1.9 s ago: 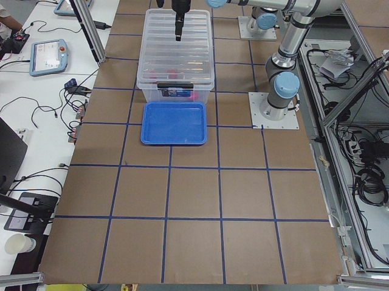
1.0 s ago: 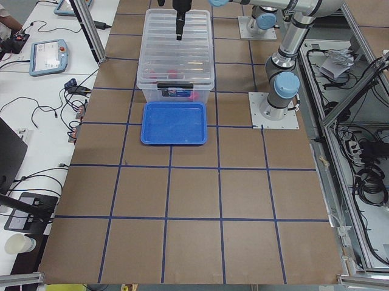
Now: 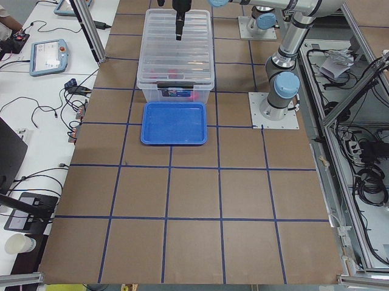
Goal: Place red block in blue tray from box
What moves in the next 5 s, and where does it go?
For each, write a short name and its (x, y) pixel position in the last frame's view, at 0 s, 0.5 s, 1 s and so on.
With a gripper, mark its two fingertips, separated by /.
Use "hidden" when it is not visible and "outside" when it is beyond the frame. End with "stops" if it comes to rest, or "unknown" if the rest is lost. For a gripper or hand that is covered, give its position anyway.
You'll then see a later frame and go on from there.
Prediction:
clear plastic box lid: (177, 45) (177, 45) (177, 44) (177, 41) (177, 36) (177, 30) (177, 25) (178, 23) stops
robot's left gripper: (178, 41)/(180, 28) (178, 41)/(180, 28) (178, 41)/(180, 29) (178, 41)/(180, 28) (178, 41)/(180, 29) (178, 42)/(179, 29) (178, 41)/(179, 29) (178, 42)/(179, 29) (178, 41)/(180, 29) (178, 41)/(180, 29) (177, 50)/(178, 38)
robot's right gripper: (181, 10)/(183, 2) (181, 12)/(183, 4) (180, 13)/(182, 5) (177, 11)/(180, 2) (176, 7)/outside (177, 2)/outside outside outside outside outside outside

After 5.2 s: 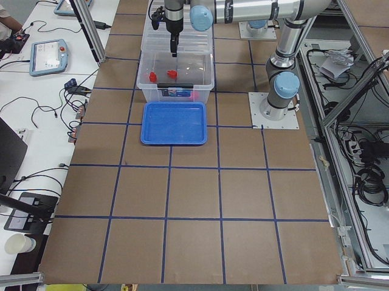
red block: hidden hidden hidden hidden hidden hidden hidden hidden hidden (173, 83) (173, 102)
robot's left gripper: (175, 58)/(177, 46) (173, 75)/(175, 63) (174, 83)/(176, 72) (175, 88)/(176, 77) (172, 91)/(174, 80) (170, 93)/(172, 85) (169, 89)/(170, 85) (169, 82)/(170, 78) (171, 71)/(172, 66) (170, 92)/(172, 87) (169, 116)/(171, 110)

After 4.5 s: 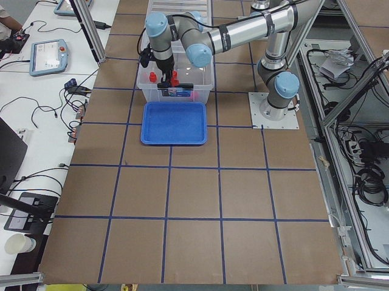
clear plastic box lid: (178, 20) (178, 20) (178, 20) (178, 20) (178, 20) (178, 21) (178, 27) (177, 32) (177, 37) (177, 41) (177, 42)
red block: (173, 82) (173, 100) (174, 119) (174, 124) stops
robot's left gripper: (170, 89)/(171, 84) (169, 115)/(171, 109) (171, 125)/(173, 119) (171, 130)/(173, 122) (165, 112)/(169, 101) (165, 74)/(169, 61) (174, 50)/(177, 39) (178, 47)/(181, 35) stops
robot's right gripper: outside outside outside outside outside outside outside outside (178, 5)/outside (178, 8)/outside (178, 9)/(180, 0)

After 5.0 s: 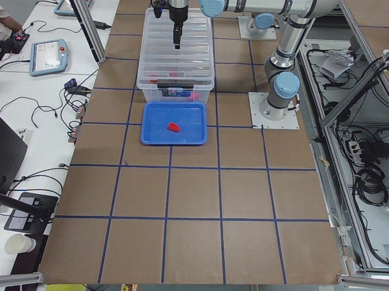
robot's right gripper: (178, 9)/(180, 0) (178, 9)/(180, 1) (178, 10)/(180, 1) (178, 9)/(179, 1) (177, 9)/(179, 1) (177, 8)/(179, 0) outside outside outside outside outside

